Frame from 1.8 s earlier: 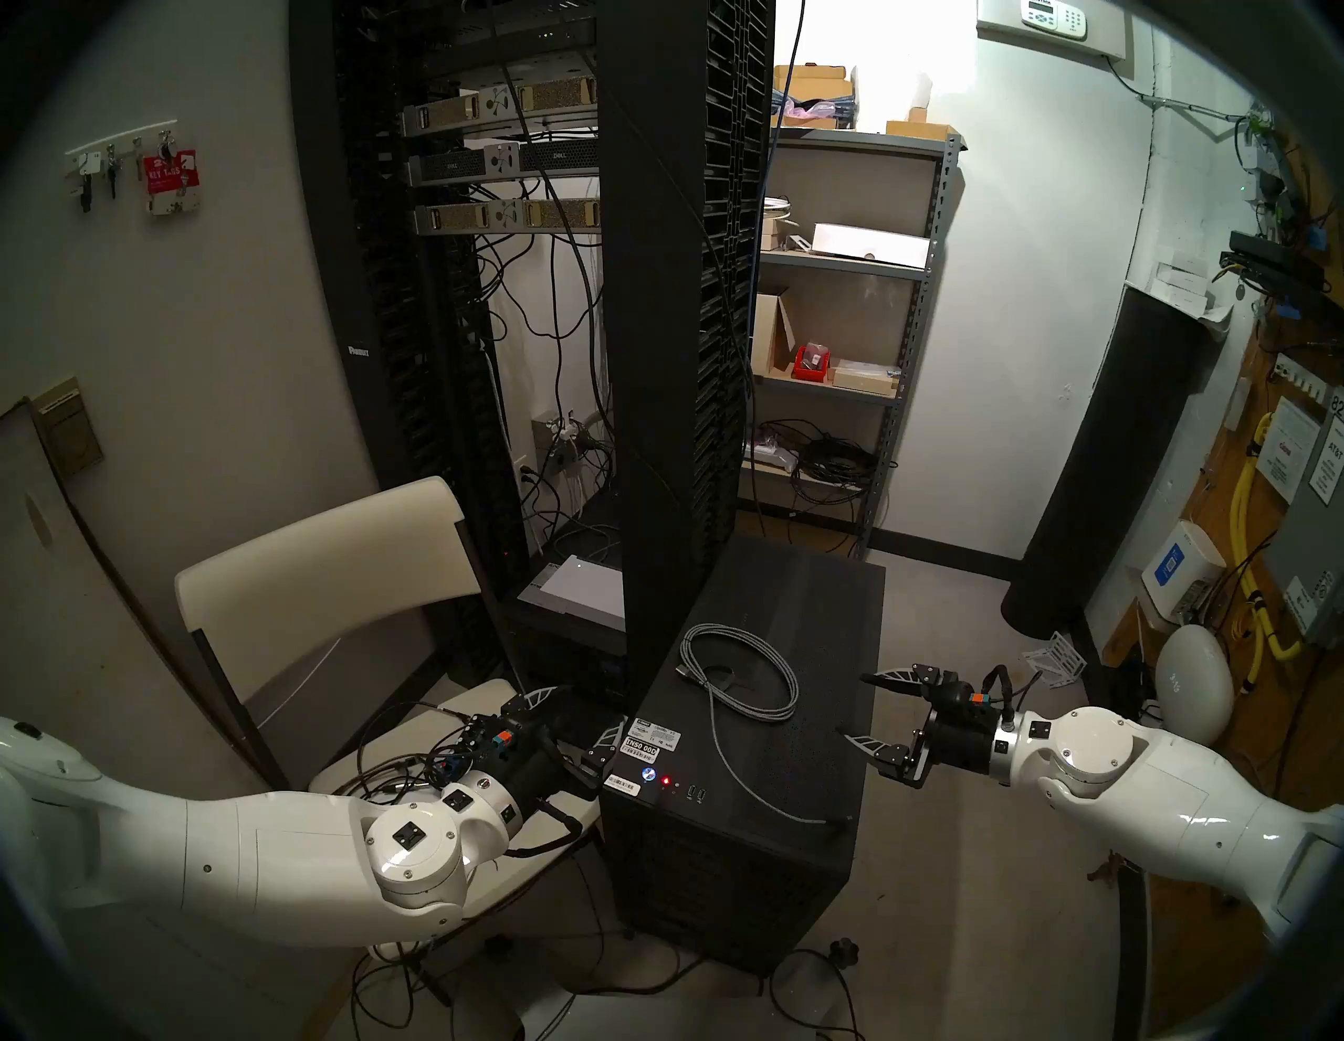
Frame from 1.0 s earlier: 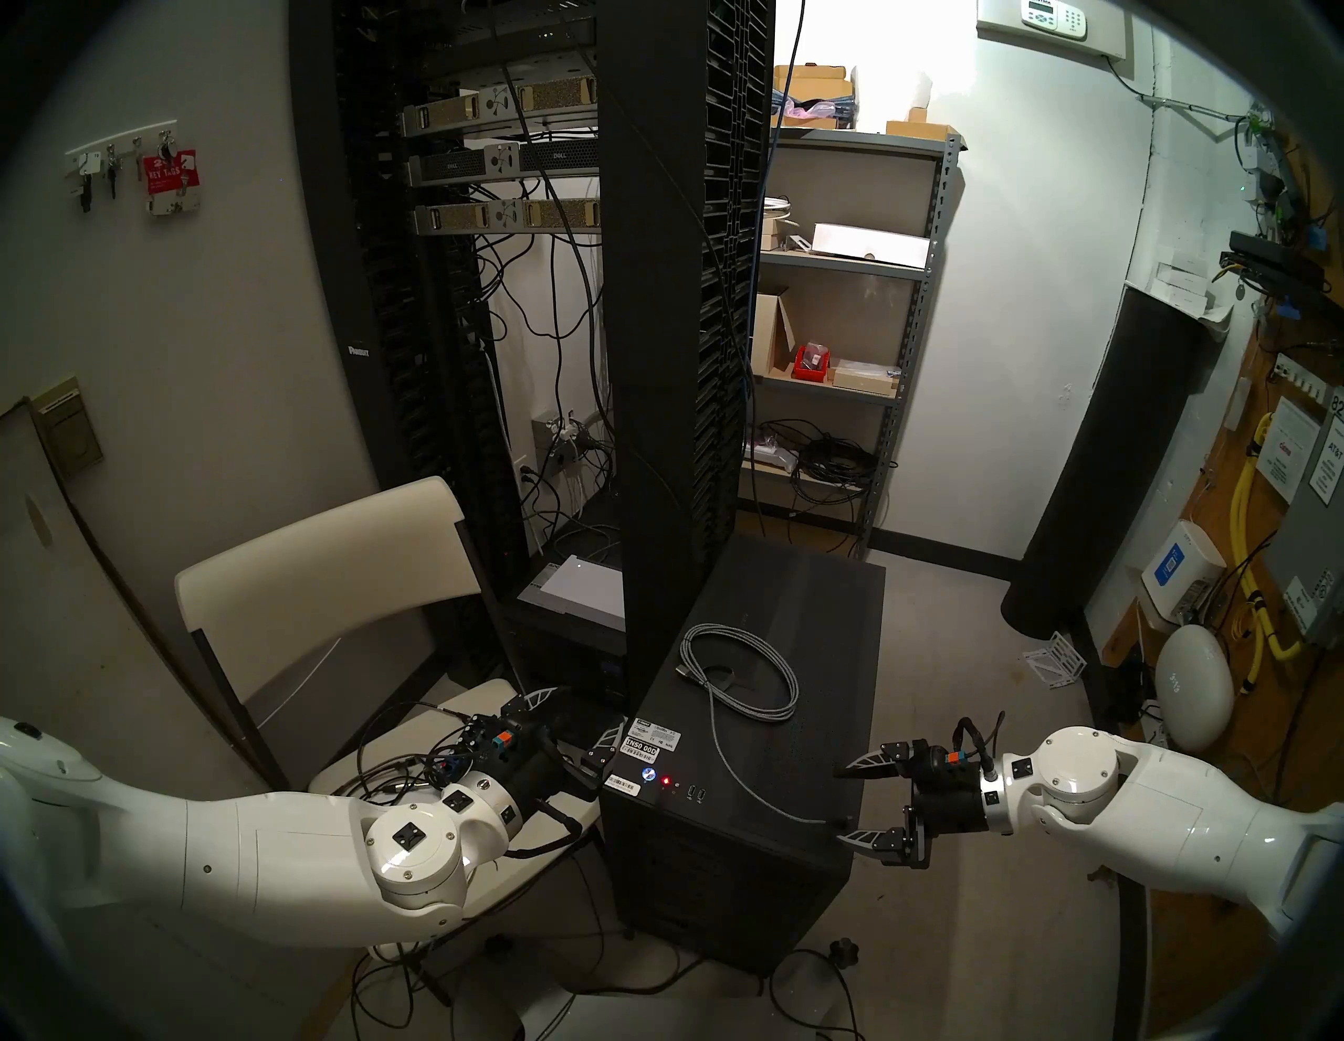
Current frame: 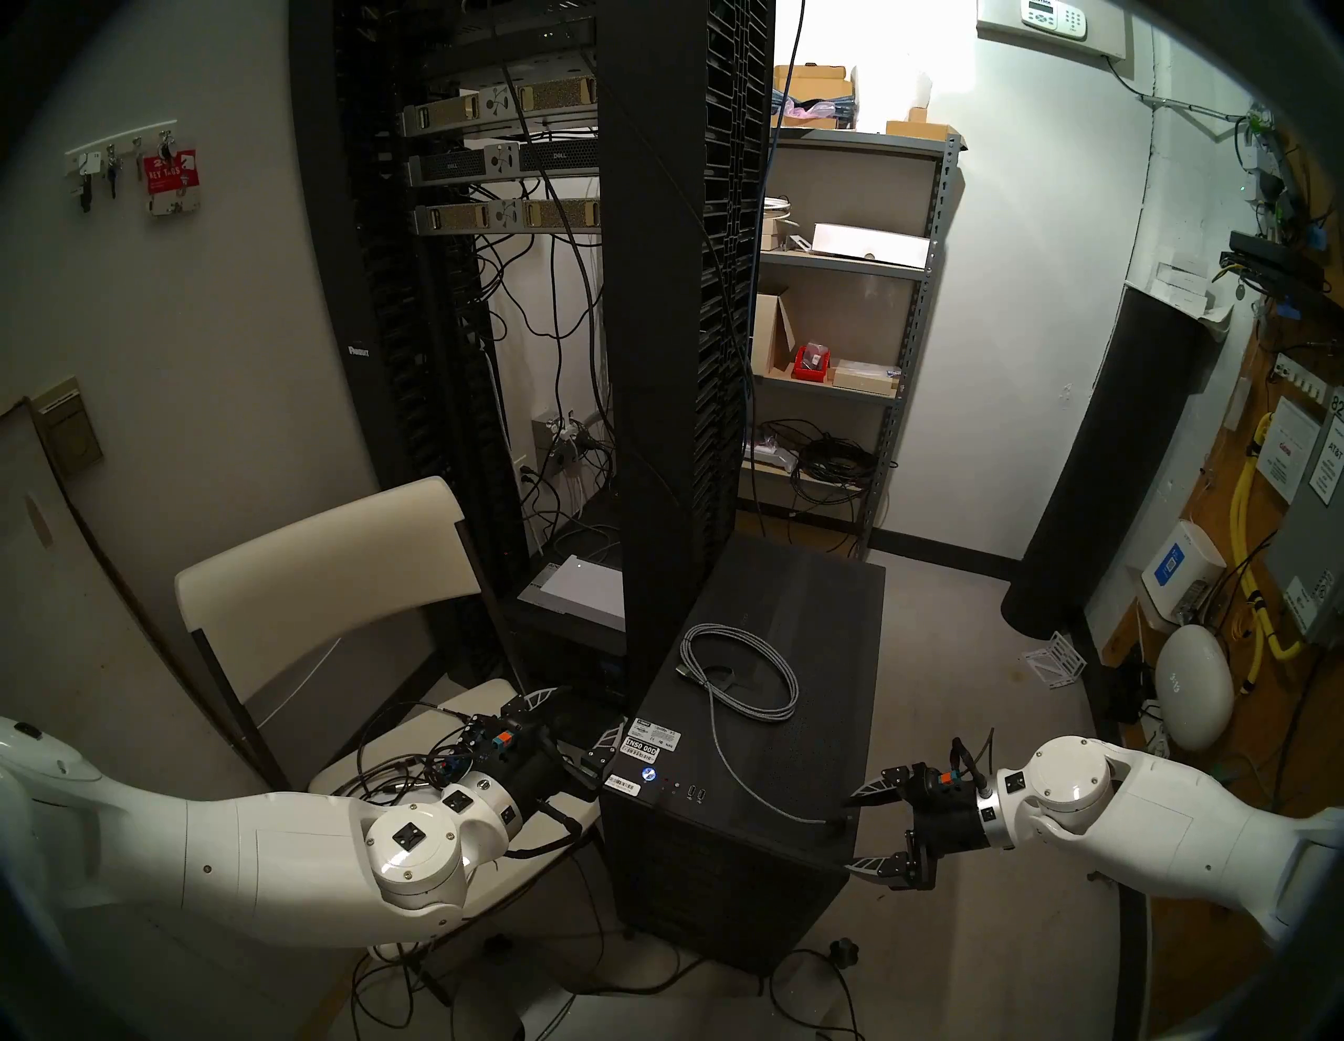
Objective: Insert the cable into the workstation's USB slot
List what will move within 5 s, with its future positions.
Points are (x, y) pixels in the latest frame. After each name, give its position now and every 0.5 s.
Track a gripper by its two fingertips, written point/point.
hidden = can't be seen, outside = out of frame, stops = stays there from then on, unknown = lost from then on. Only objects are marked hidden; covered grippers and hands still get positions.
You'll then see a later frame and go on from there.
gray coiled USB cable: (741, 697) (741, 698) (741, 699) (740, 694) (739, 689) (733, 684) (725, 684) (717, 684) stops
robot's left gripper: (569, 688)/(620, 714) (569, 688)/(620, 714) (569, 688)/(620, 714) (575, 680)/(624, 711) (614, 660)/(652, 713) (669, 693)/(693, 756) (716, 709)/(732, 776) (756, 706)/(769, 770) (767, 699)/(772, 758) (765, 703)/(767, 739) (765, 714)/(766, 733)
robot's right gripper: (842, 812)/(839, 848) (845, 804)/(839, 854) (838, 814)/(835, 842) (833, 817)/(833, 819) (831, 801)/(831, 803) (831, 755)/(831, 757) (811, 742)/(811, 744) (792, 744)/(792, 746) stops

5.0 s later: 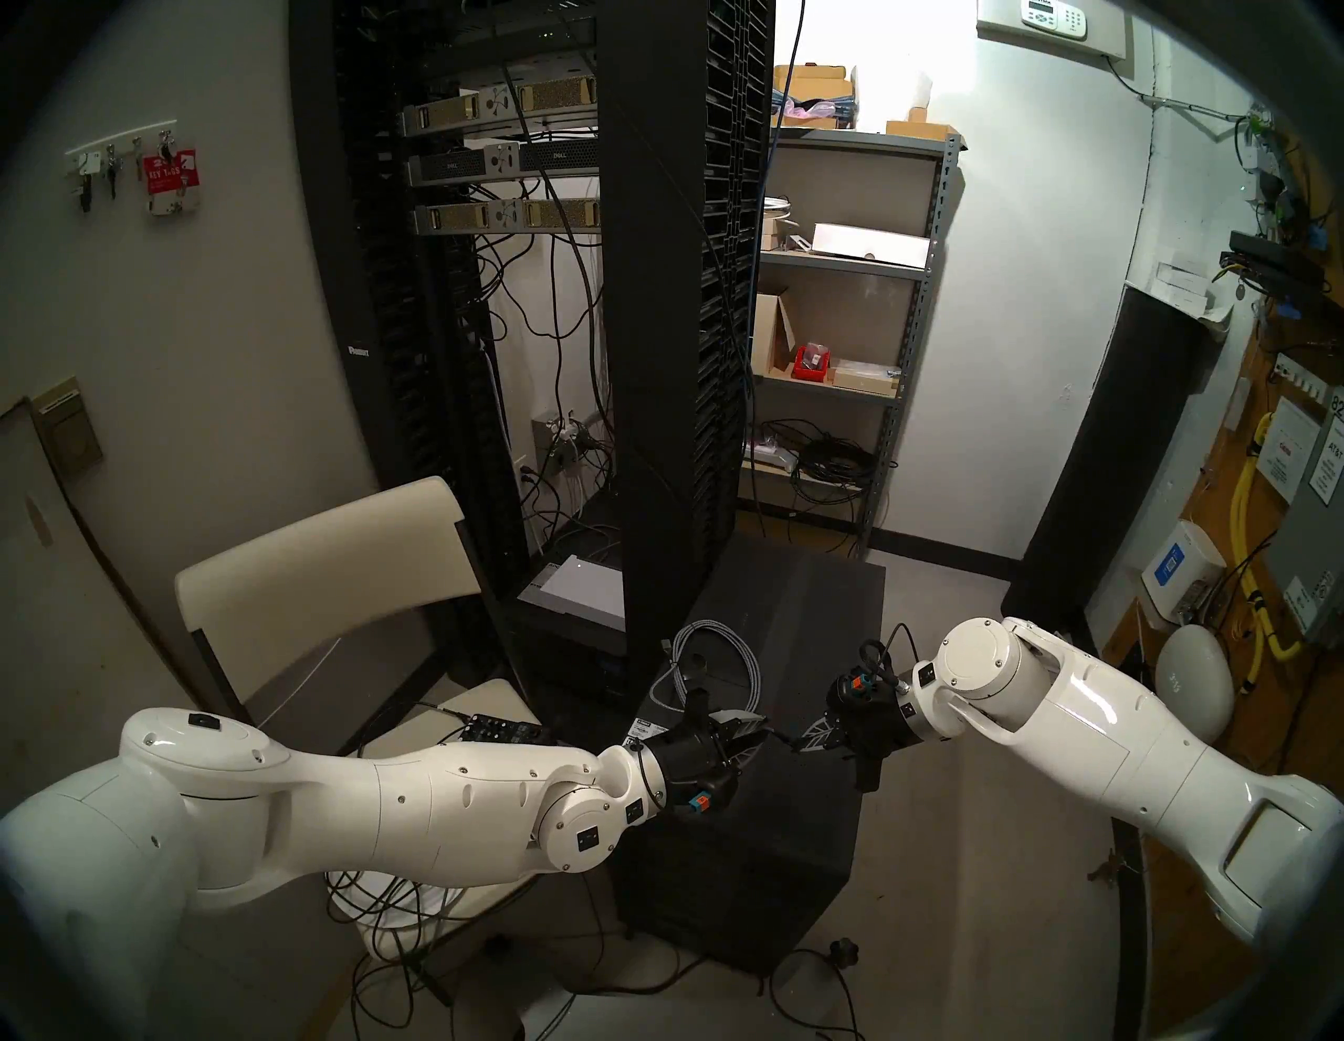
robot's left gripper: (765, 714)/(766, 733) (755, 716)/(756, 729) (752, 723)/(752, 727) (735, 720)/(736, 723) (704, 704)/(706, 707) (705, 712)/(707, 715) (705, 688)/(708, 691) stops
robot's right gripper: (798, 744)/(798, 746) (795, 738)/(795, 740) (796, 732)/(796, 734) (798, 723)/(797, 734) (801, 720)/(799, 737) (768, 683)/(762, 701) (750, 674)/(738, 703) (751, 669)/(737, 700) (739, 668)/(729, 691) (732, 666)/(725, 682) (721, 677)/(718, 684)

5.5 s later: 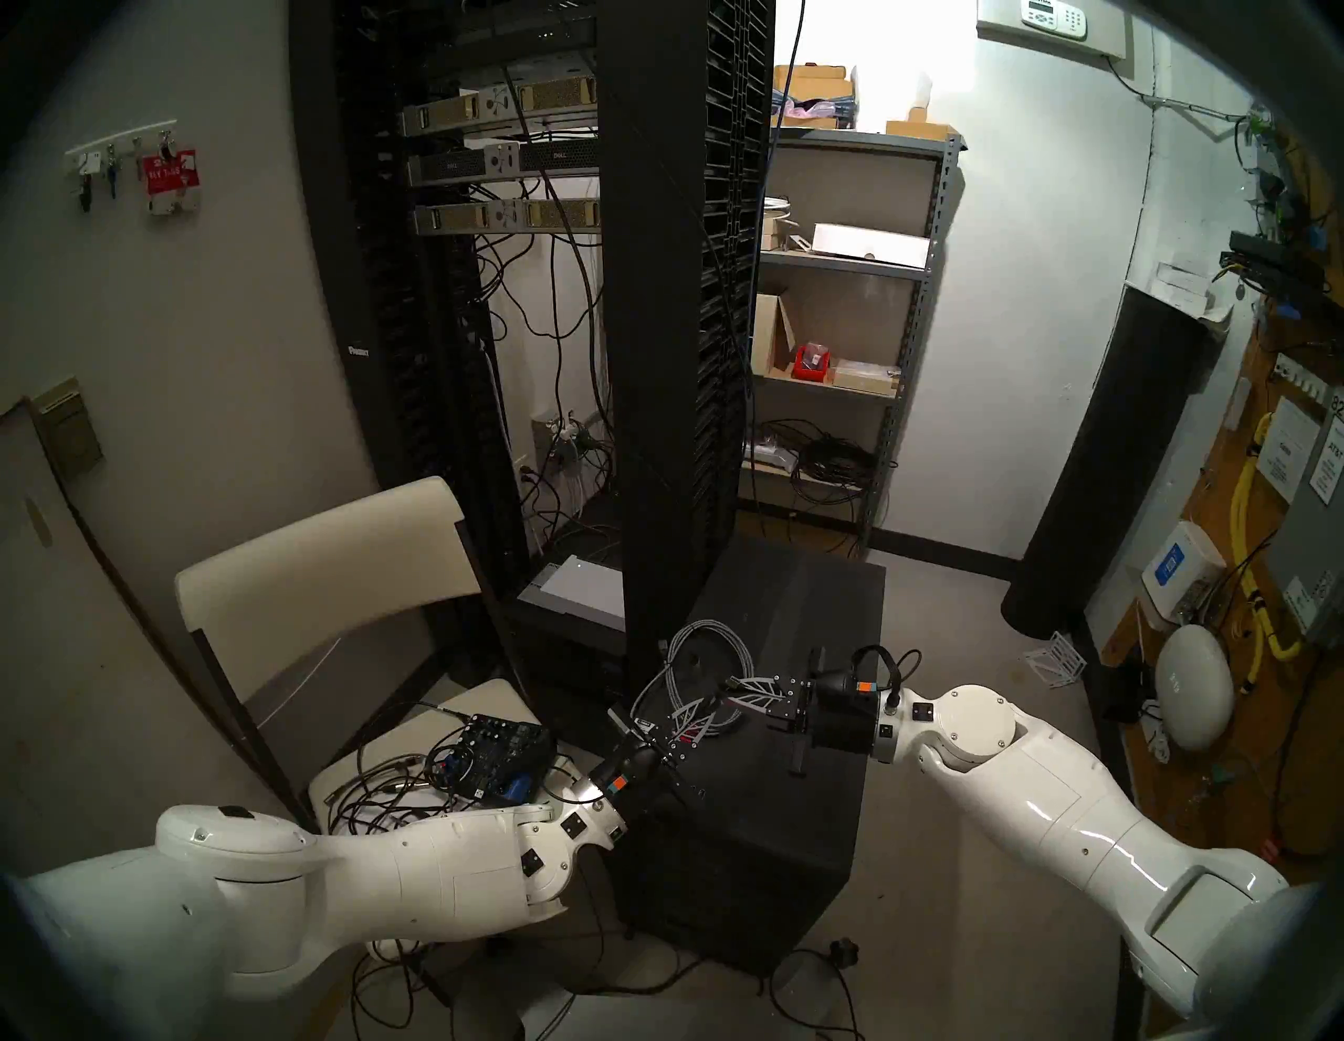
robot's right gripper: (722, 688)/(721, 690) (724, 689)/(723, 691) (732, 686)/(728, 701) (748, 693)/(744, 709) (752, 685)/(747, 705) (742, 687)/(735, 723) (747, 719)/(742, 750) (750, 699)/(741, 739) (742, 695)/(734, 732) stops

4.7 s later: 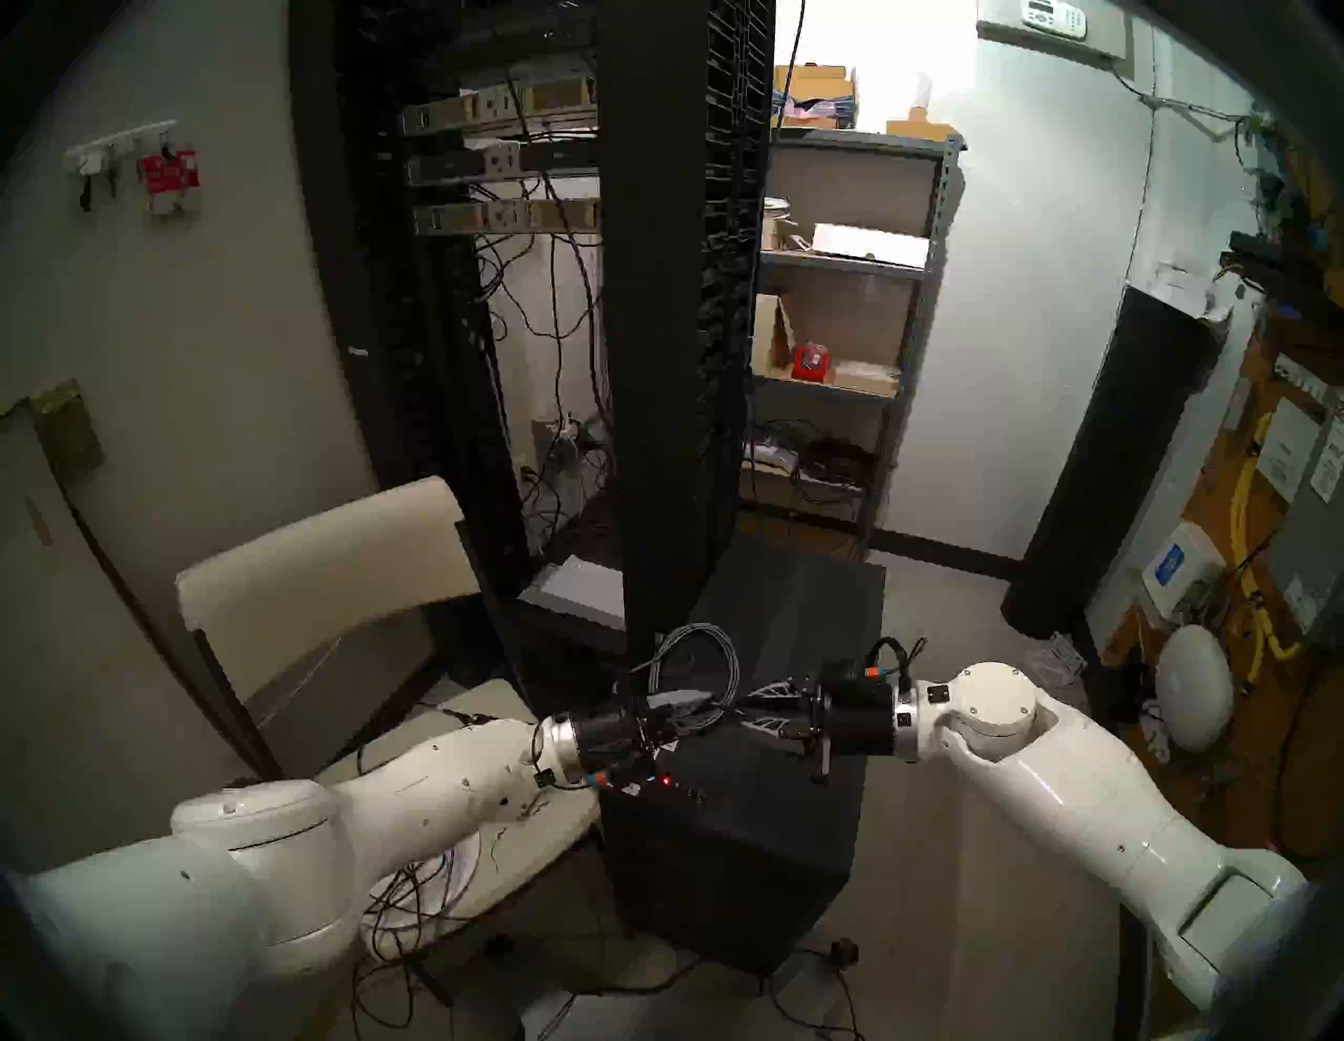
robot's left gripper: (715, 696)/(715, 698) (714, 691)/(715, 693) (713, 690)/(713, 692) (712, 690)/(712, 692) (711, 690)/(711, 692) (719, 691)/(724, 706) (681, 660)/(708, 713) (652, 667)/(682, 711) (663, 677)/(685, 705) (668, 662)/(702, 699) (660, 649)/(711, 698)

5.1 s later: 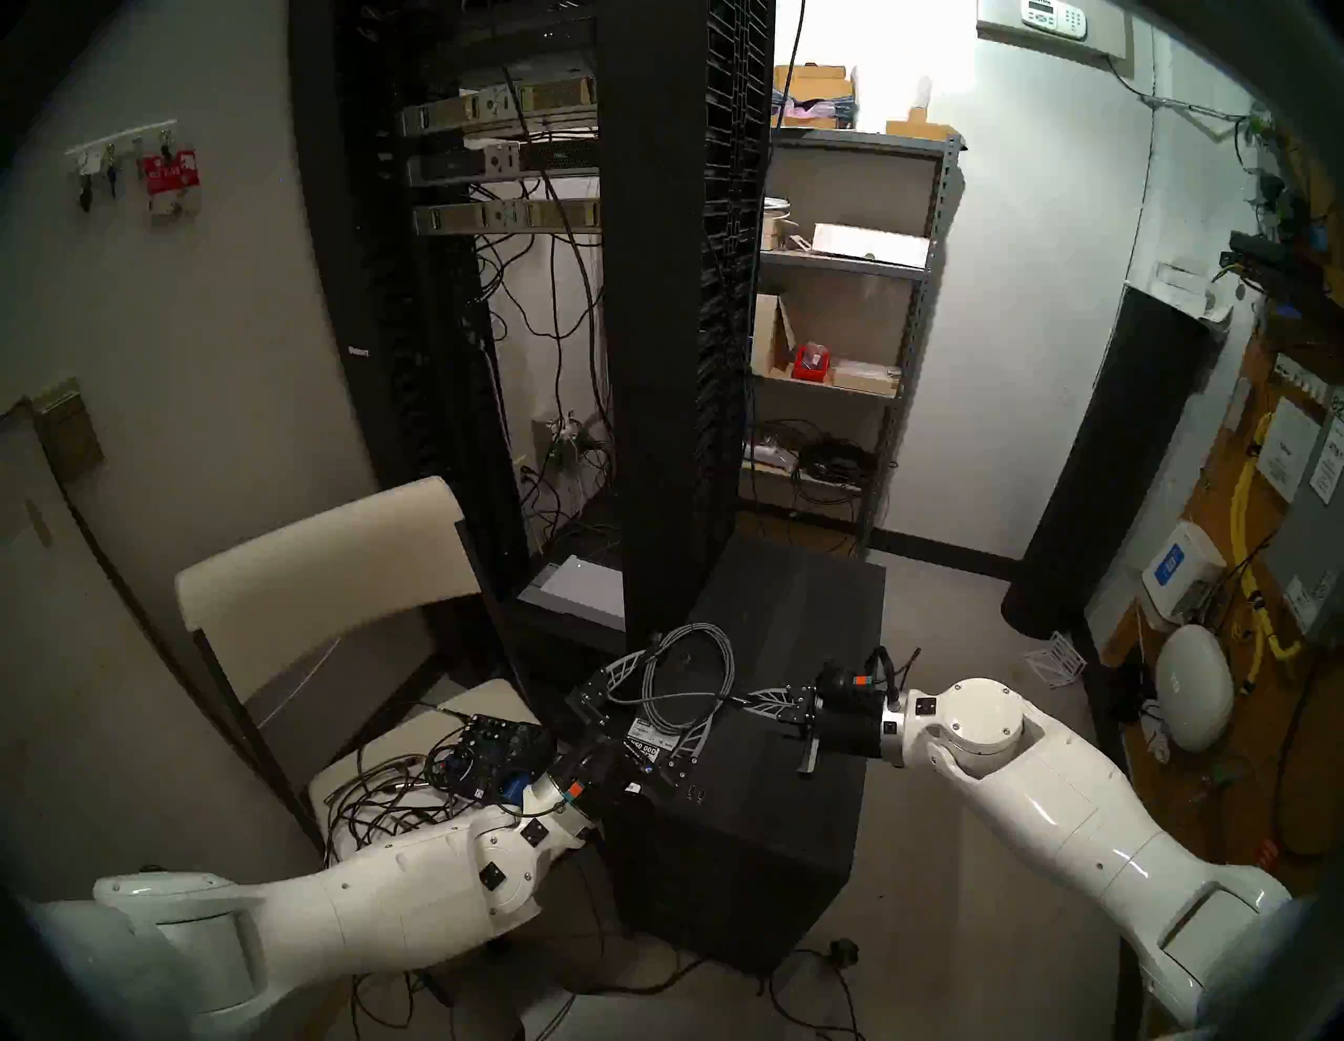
robot's left gripper: (659, 648)/(711, 697) (661, 658)/(714, 707) (653, 663)/(704, 707) (650, 666)/(702, 707) (651, 669)/(702, 707) (655, 675)/(706, 708) (656, 680)/(706, 708) (652, 689)/(701, 711) (657, 697)/(701, 713) (669, 720)/(715, 731) (685, 730)/(728, 729)

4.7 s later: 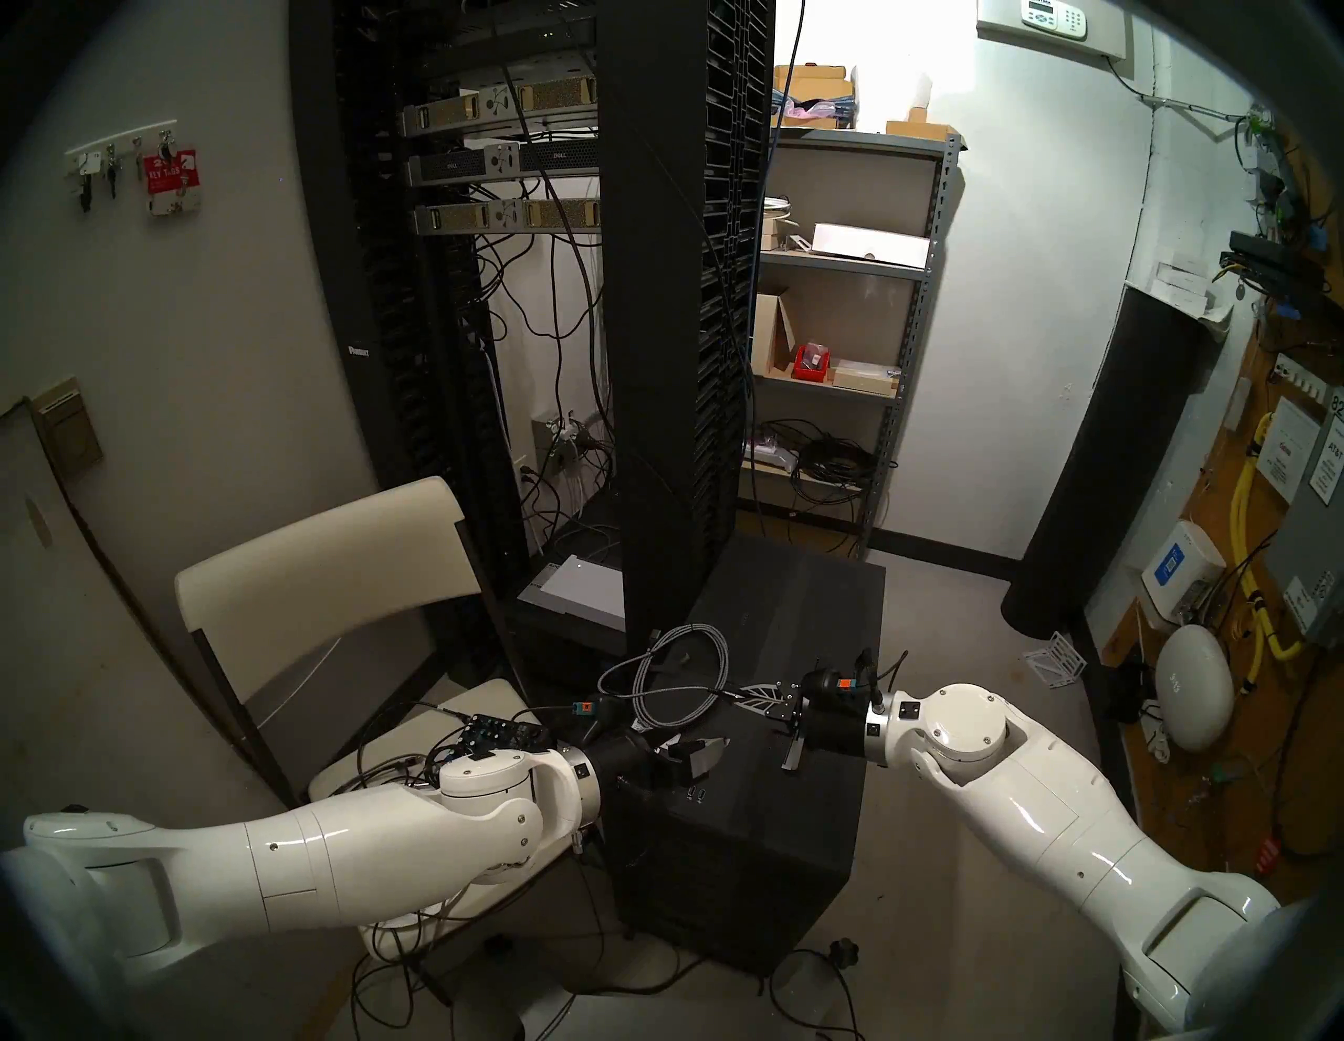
robot's left gripper: (676, 728)/(721, 735) (692, 728)/(732, 722) (713, 729)/(741, 705) (725, 717)/(732, 689) (724, 702)/(719, 671) (721, 722)/(712, 683) (728, 714)/(721, 675) (725, 704)/(721, 674) (727, 701)/(724, 676) (728, 702)/(725, 677) (726, 700)/(725, 688)

